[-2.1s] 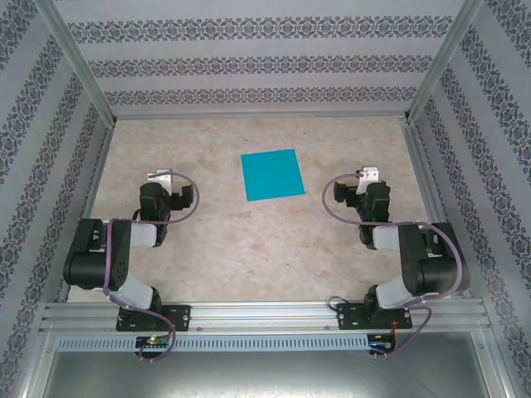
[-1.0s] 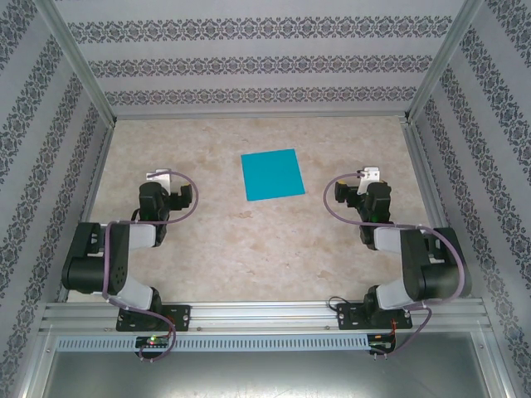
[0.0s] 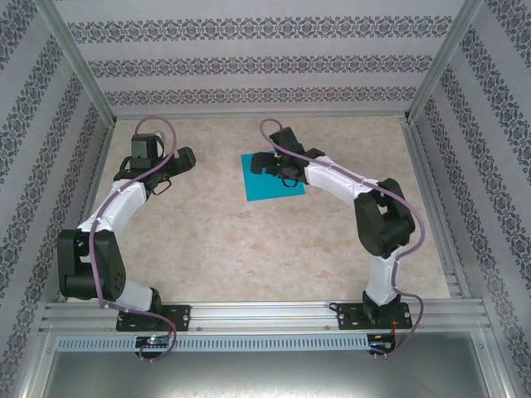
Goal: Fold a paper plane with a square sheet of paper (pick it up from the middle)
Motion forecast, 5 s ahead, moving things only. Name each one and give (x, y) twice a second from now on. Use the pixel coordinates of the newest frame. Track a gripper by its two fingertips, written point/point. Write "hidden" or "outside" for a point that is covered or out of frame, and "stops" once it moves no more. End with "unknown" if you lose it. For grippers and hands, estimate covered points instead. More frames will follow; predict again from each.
teal square paper sheet: (273, 174) (273, 174) (294, 197) (314, 217) (318, 220) (318, 220) (301, 213) (273, 202) (246, 197) (254, 201) (252, 201)
robot's left gripper: (164, 166)/(190, 157) (169, 167)/(193, 157) (172, 170)/(195, 159) (176, 174)/(198, 161) (177, 174)/(199, 162) (182, 175)/(203, 162) (182, 175)/(203, 162) (196, 185)/(213, 169) (223, 200)/(232, 186) (237, 203)/(242, 193) (241, 199)/(245, 191)
robot's right gripper: (259, 165)/(284, 169) (252, 175)/(276, 181) (268, 196)/(294, 203) (295, 224)/(323, 226) (303, 216)/(331, 217) (302, 219)/(329, 220) (303, 218)/(325, 219) (280, 203)/(287, 205) (247, 191)/(252, 195) (254, 196)/(260, 201) (251, 195)/(258, 202)

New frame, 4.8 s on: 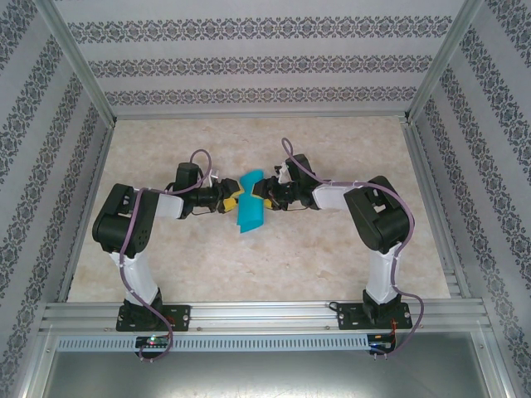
teal square paper sheet: (251, 201) (253, 201) (258, 206) (262, 213) (263, 215) stops
robot's left gripper: (239, 201)/(244, 191) (244, 197)/(246, 191) (247, 195)/(247, 194) (249, 204)/(249, 204) (253, 212)/(253, 211) (252, 213)/(252, 213) (242, 203)/(251, 195) (233, 212)/(246, 202) (231, 209)/(244, 199) (235, 210)/(246, 202) (249, 210)/(255, 207)
robot's right gripper: (252, 194)/(258, 201) (254, 194)/(260, 202) (257, 200)/(266, 209) (265, 197)/(279, 205) (268, 208)/(283, 212) (270, 213)/(282, 216) (272, 214)/(282, 216) stops

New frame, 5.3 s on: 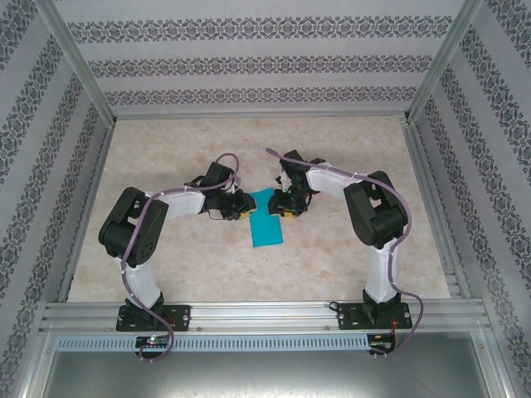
robot's left gripper: (252, 212)/(256, 209) (255, 211)/(259, 209) (256, 213)/(259, 211) (246, 202)/(249, 200) (254, 206)/(257, 204) (259, 215)/(259, 215) (258, 218)/(259, 218) stops
robot's right gripper: (274, 216)/(285, 218) (274, 217)/(285, 218) (275, 217)/(285, 218) (275, 217)/(285, 218) (275, 217)/(285, 218) (275, 217)/(285, 218) (274, 215)/(284, 216) (278, 200)/(284, 200) (268, 213)/(268, 213) (271, 215)/(271, 215) (284, 213)/(284, 213)

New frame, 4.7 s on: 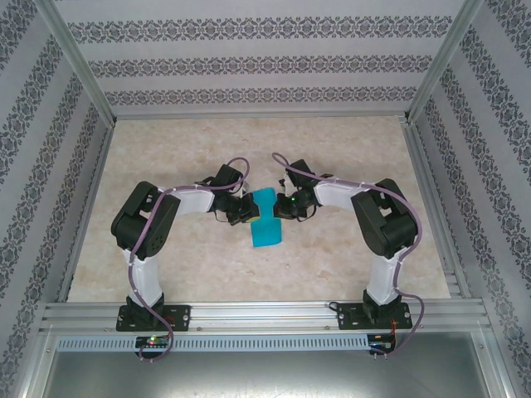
robot's right gripper: (277, 216)/(277, 216) (271, 206)/(271, 206) (270, 208)/(270, 208) (275, 194)/(275, 194) (266, 199)/(266, 199) (287, 185)/(287, 185) (273, 221)/(273, 221) (268, 216)/(268, 216) (278, 230)/(278, 230) (270, 221)/(270, 221) (273, 233)/(273, 233)

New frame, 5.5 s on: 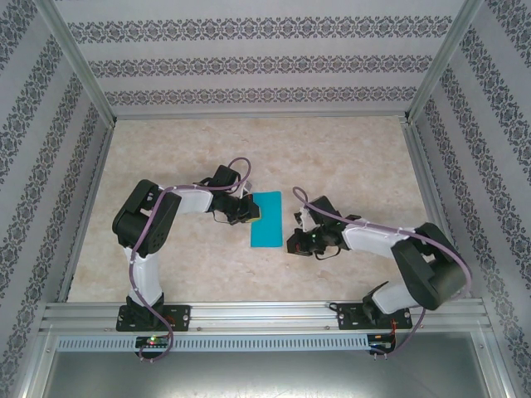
teal square paper sheet: (266, 219) (254, 214) stops
robot's left gripper: (258, 220)/(258, 220) (244, 212)/(244, 212) (245, 206)/(246, 206) (260, 217)/(260, 216) (262, 220)/(262, 220) (261, 221)/(261, 220) (260, 221)/(261, 221) (261, 221)/(261, 221) (261, 221)/(262, 221) (266, 218)/(266, 218) (266, 224)/(266, 224)
robot's right gripper: (287, 251)/(287, 251) (271, 213)/(271, 213) (257, 204)/(257, 204) (260, 197)/(260, 197) (260, 201)/(260, 201) (260, 200)/(260, 200) (264, 185)/(264, 185) (266, 186)/(266, 186) (261, 198)/(261, 198) stops

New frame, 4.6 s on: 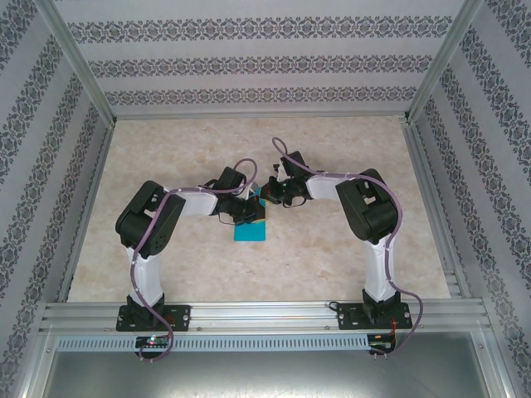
robot's left gripper: (266, 219)/(266, 219) (266, 228)/(267, 228) (266, 240)/(267, 240) (256, 232)/(260, 231) (220, 231)/(235, 222) (225, 239)/(236, 231) (232, 241)/(238, 236) stops
robot's right gripper: (261, 198)/(261, 198) (261, 199)/(261, 199) (262, 199)/(262, 199) (262, 199)/(262, 199) (257, 195)/(261, 196) (255, 220)/(259, 221) (258, 225)/(262, 226) (261, 231)/(264, 232) stops

